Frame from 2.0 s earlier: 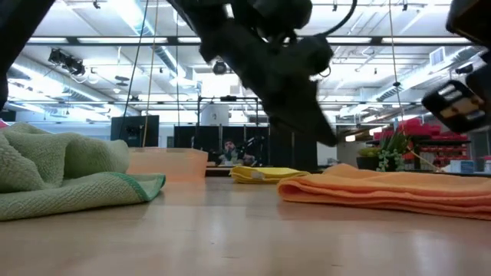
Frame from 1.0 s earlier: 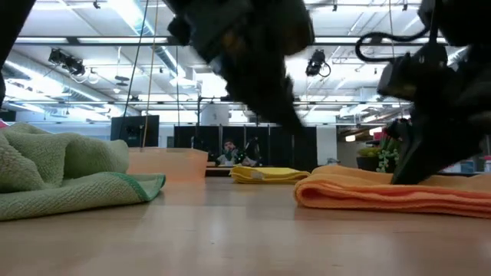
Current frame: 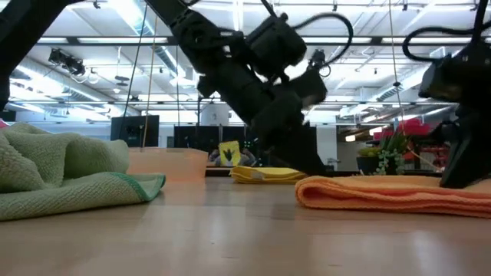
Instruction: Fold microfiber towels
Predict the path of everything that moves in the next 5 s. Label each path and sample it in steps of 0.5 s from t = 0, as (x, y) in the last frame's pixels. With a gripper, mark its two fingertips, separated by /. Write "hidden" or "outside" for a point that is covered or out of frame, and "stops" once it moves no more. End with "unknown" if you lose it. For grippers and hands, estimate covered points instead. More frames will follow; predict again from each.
orange microfiber towel: (405, 194) (405, 193) (404, 193) (397, 192) (379, 192) (376, 192) (372, 192) (352, 191) (343, 191) (348, 191) (350, 190)
robot's left gripper: (330, 181)/(330, 181) (294, 137)/(297, 132) (322, 128)/(332, 107) (314, 198)/(314, 198) (283, 140)/(284, 139) (359, 130)/(359, 129) (368, 197)/(369, 197) (298, 203)/(298, 203) (248, 127)/(261, 106) (252, 208)/(290, 169) (246, 236)/(280, 211)
robot's right gripper: (447, 188)/(446, 188) (481, 123)/(478, 126) (440, 155)/(436, 159) (479, 200)/(476, 201) (466, 111)/(460, 117) (343, 134)/(341, 140) (335, 185)/(335, 186) (337, 143)/(337, 146) (335, 169)/(340, 180) (330, 174)/(336, 185) (329, 185)/(333, 191)

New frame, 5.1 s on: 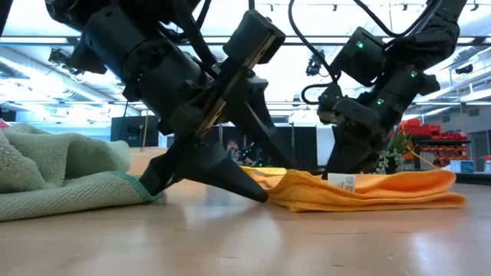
orange microfiber towel: (351, 190) (351, 190) (345, 189) (341, 189) (341, 189) (332, 189) (320, 177) (298, 157) (283, 141) (275, 125) (268, 125)
robot's left gripper: (248, 234)/(277, 213) (263, 222)/(264, 221) (244, 152)/(254, 143) (247, 88)/(256, 78) (253, 165)/(269, 160) (256, 193)/(265, 193) (262, 180)/(263, 180) (260, 120)/(260, 120) (258, 106)/(258, 106) (249, 84)/(249, 84) (248, 86)/(249, 86)
robot's right gripper: (329, 186)/(333, 190) (332, 185)/(332, 186) (332, 185)/(333, 186) (333, 185)/(333, 186) (333, 185)/(334, 186) (332, 184)/(332, 185) (324, 167)/(325, 167) (308, 120)/(309, 121) (294, 98)/(295, 99) (287, 78)/(288, 79) (289, 88)/(290, 89)

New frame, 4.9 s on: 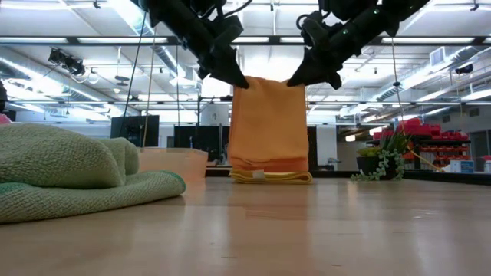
orange microfiber towel: (269, 126) (264, 120) (273, 126) (271, 143) (269, 155) (272, 162) stops
robot's left gripper: (247, 87)/(248, 86) (252, 73)/(252, 72) (257, 77)/(257, 77) (249, 120)/(250, 120) (246, 141)/(248, 141) (240, 142)/(244, 143) (257, 144)/(260, 144) (257, 160)/(257, 160) (254, 128)/(256, 127) (145, 72)/(139, 57) (62, 106)/(14, 87)
robot's right gripper: (289, 86)/(290, 87) (288, 85)/(289, 86) (291, 88)/(291, 89) (290, 126)/(291, 126) (289, 145)/(290, 145) (285, 147)/(289, 148) (283, 136)/(289, 140) (296, 165)/(297, 165) (298, 135)/(298, 135) (324, 93)/(324, 98) (361, 105)/(358, 115)

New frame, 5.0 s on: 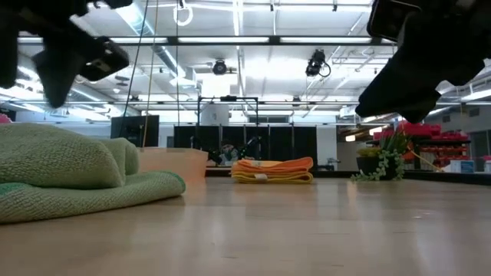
light green microfiber towel: (74, 174) (75, 177) (152, 103) (256, 138) (318, 171) (325, 179) (329, 176) (330, 136) (358, 142) (364, 148) (363, 150)
robot's left gripper: (62, 106)/(14, 87) (29, 162)/outside outside outside (172, 128)/(171, 128) (179, 150)/(179, 150) (182, 151)/(181, 151) (172, 131)/(162, 130) (175, 108)/(165, 100) (163, 152)/(125, 163) (168, 189)/(116, 222)
robot's right gripper: (361, 105)/(358, 115) (356, 99)/(354, 108) (405, 100)/(396, 110) outside/(489, 54) (458, 73)/(450, 85) (418, 139)/(417, 166) (402, 143)/(401, 154) (419, 1)/(419, 1) (413, 17)/(413, 17) (398, 34)/(398, 34) (395, 36)/(395, 36)

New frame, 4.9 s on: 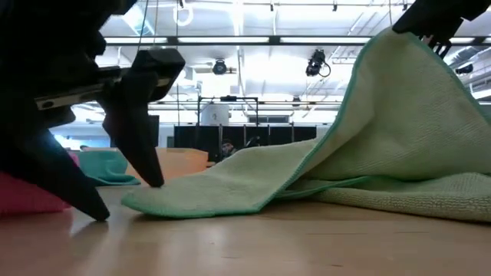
light green microfiber towel: (362, 150) (368, 150) (332, 94) (300, 52) (272, 92) (253, 124) (293, 93) (304, 72) (257, 118) (255, 170) (260, 189)
robot's left gripper: (160, 187)/(108, 219) (175, 190)/(167, 195) outside outside outside outside outside outside outside (66, 9)/(64, 7) (195, 122)/(195, 122)
robot's right gripper: (396, 35)/(396, 35) (391, 39)/(391, 39) outside outside outside outside outside outside outside outside outside

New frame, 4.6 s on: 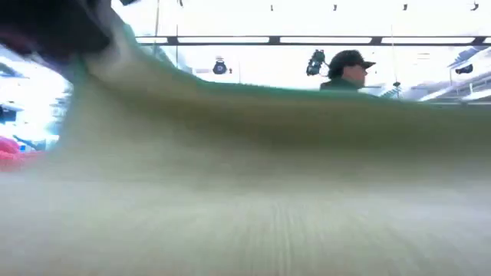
light green microfiber towel: (257, 180) (260, 191) (263, 203) (265, 211) (265, 213) (293, 213) (307, 212) (311, 215) (341, 212) (368, 209) (368, 209)
robot's left gripper: (114, 51)/(113, 50) (195, 124)/(195, 124) (182, 137)/(181, 137) (183, 148)/(182, 141) (197, 163)/(197, 163) (182, 191)/(182, 191) (222, 114)/(222, 114) (204, 194)/(203, 194) (198, 174)/(197, 173) (219, 151)/(219, 151) (190, 185)/(204, 168)
robot's right gripper: outside outside outside outside outside outside (428, 128)/(428, 128) outside (422, 179)/(422, 179) (439, 125)/(438, 125) (488, 135)/(488, 136)

